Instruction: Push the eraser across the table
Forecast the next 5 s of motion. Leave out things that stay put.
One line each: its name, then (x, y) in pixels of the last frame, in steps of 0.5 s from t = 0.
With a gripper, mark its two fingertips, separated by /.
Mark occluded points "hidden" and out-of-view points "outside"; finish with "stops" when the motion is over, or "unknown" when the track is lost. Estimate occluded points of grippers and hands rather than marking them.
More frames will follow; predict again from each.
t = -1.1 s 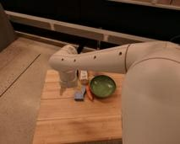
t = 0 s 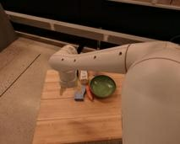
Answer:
robot's right gripper: (63, 96)/(80, 94) (63, 96)/(80, 94) (65, 96)/(78, 95) (68, 86)/(70, 86) (65, 73)/(66, 73) (66, 72)/(67, 71) (63, 71)/(64, 71) (70, 71)/(70, 70) (74, 75)/(75, 74) (78, 75)/(79, 75) (78, 75)/(79, 75)

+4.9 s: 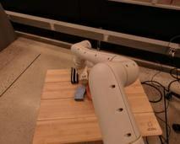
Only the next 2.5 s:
black and white striped eraser: (75, 75) (75, 75) (75, 75) (72, 75) (62, 74) (59, 74)
robot's right gripper: (78, 75)/(79, 75) (77, 74)/(78, 74) (75, 77)/(75, 77) (72, 77)/(72, 77) (62, 77)/(62, 77) (61, 78)/(61, 78)

